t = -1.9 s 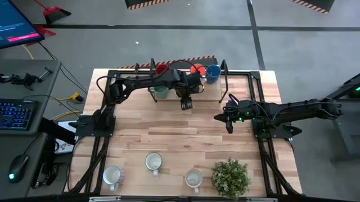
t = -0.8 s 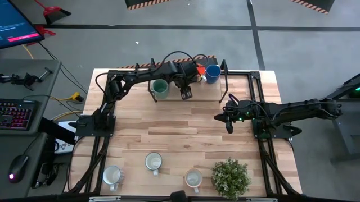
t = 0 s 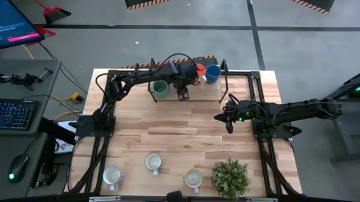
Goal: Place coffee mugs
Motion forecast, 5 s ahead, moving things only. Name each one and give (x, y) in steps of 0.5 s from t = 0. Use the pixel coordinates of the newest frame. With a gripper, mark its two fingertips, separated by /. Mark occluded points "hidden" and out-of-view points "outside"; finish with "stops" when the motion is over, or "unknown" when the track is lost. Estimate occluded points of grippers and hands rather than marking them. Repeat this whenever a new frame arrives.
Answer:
robot's left gripper: (181, 84)/(183, 90) (183, 81)/(185, 87) (182, 88)/(183, 93) (174, 87)/(176, 92) (174, 85)/(176, 91) (177, 85)/(179, 90) (178, 84)/(180, 89) (175, 91)/(176, 96) (167, 107)/(168, 112) (161, 128)/(161, 134) (124, 132)/(125, 139)

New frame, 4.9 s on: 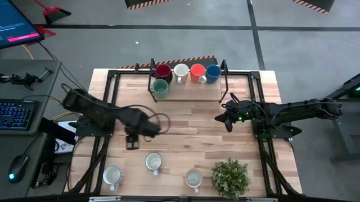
white mug with purple pattern: (114, 177) (114, 177) (114, 177) hidden hidden hidden hidden hidden (175, 108) (180, 103) (181, 102)
robot's left gripper: (131, 130)/(131, 137) (113, 145)/(113, 153) (108, 163)/(107, 172) (114, 164)/(114, 172) (119, 163)/(118, 170) (115, 158)/(115, 158) (124, 136)/(124, 136) (153, 114)/(153, 114) (168, 102)/(169, 103) (171, 97)/(171, 97) (173, 97)/(173, 97)
robot's right gripper: (215, 119)/(215, 119) (214, 120)/(215, 119) (214, 120)/(215, 119) (214, 121)/(215, 120) (215, 123)/(215, 122) (215, 123)/(215, 122) (215, 123)/(215, 122) (212, 120)/(213, 118) (204, 109)/(205, 106) (189, 110)/(190, 107) (185, 113)/(185, 108)

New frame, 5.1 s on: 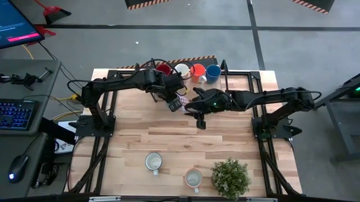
white mug with purple pattern: (181, 102) (181, 102) (182, 101) (182, 97) (188, 92) (191, 87) (188, 84) (182, 87) (184, 91) (196, 94) (201, 94)
robot's left gripper: (174, 97)/(174, 97) (176, 99)/(176, 99) (176, 100)/(176, 100) (175, 96)/(175, 97) (170, 88)/(171, 89) (156, 94)/(157, 96) (136, 117)/(137, 118) (128, 120)/(129, 121) stops
robot's right gripper: (185, 114)/(185, 109) (185, 111)/(186, 107) (186, 109)/(186, 108) (185, 108)/(186, 107) (185, 102)/(185, 102) (184, 100)/(184, 100) (183, 97)/(183, 97) (169, 99)/(169, 99) (175, 102)/(175, 102) (190, 103)/(190, 103) (193, 100)/(193, 100)

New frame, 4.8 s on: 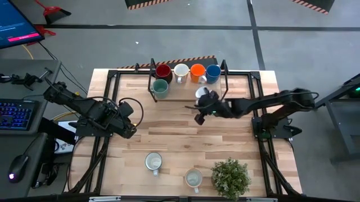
white mug with purple pattern: (203, 95) (197, 92) (190, 91) (185, 90) (179, 90) stops
robot's right gripper: (194, 105)/(194, 105) (189, 100)/(189, 100) (180, 100)/(180, 100) (176, 101)/(176, 101) (171, 100)/(171, 100) stops

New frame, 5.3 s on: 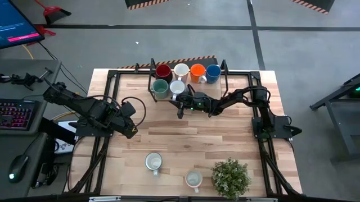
robot's left gripper: (131, 119)/(132, 121) (131, 119)/(132, 121) (131, 119)/(132, 121) (131, 119)/(132, 121) (131, 119)/(132, 121) (131, 120)/(132, 121) (132, 120)/(133, 121) (132, 120)/(133, 121) (141, 121)/(141, 122) (149, 118)/(150, 119) (157, 135)/(158, 137)
robot's right gripper: (169, 101)/(170, 99) (169, 101)/(170, 99) (169, 102)/(170, 99) (170, 102)/(171, 99) (171, 103)/(172, 100) (171, 103)/(172, 100) (174, 102)/(175, 99) (182, 103)/(183, 100) (193, 119)/(194, 117) (225, 135)/(226, 133) (227, 128)/(228, 125)

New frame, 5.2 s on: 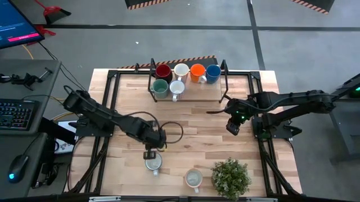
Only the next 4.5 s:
white mug with blue pattern: (154, 163) (154, 163) (154, 163) (154, 163) (154, 162) (163, 148) (180, 125) (191, 117) (194, 118) (194, 117)
robot's left gripper: (156, 143)/(156, 144) (154, 147)/(153, 151) (153, 148)/(152, 156) (155, 148)/(154, 157) (158, 151)/(157, 158) (164, 144)/(164, 144) (182, 112)/(182, 112) (193, 110)/(193, 110) (198, 112)/(198, 112) (197, 109)/(197, 109)
robot's right gripper: (227, 126)/(228, 124) (226, 123)/(228, 121) (226, 120)/(227, 117) (226, 120)/(228, 117) (226, 120)/(228, 117) (226, 120)/(228, 117) (226, 118)/(227, 115) (229, 118)/(230, 115) (249, 119)/(251, 116) (250, 119)/(252, 116)

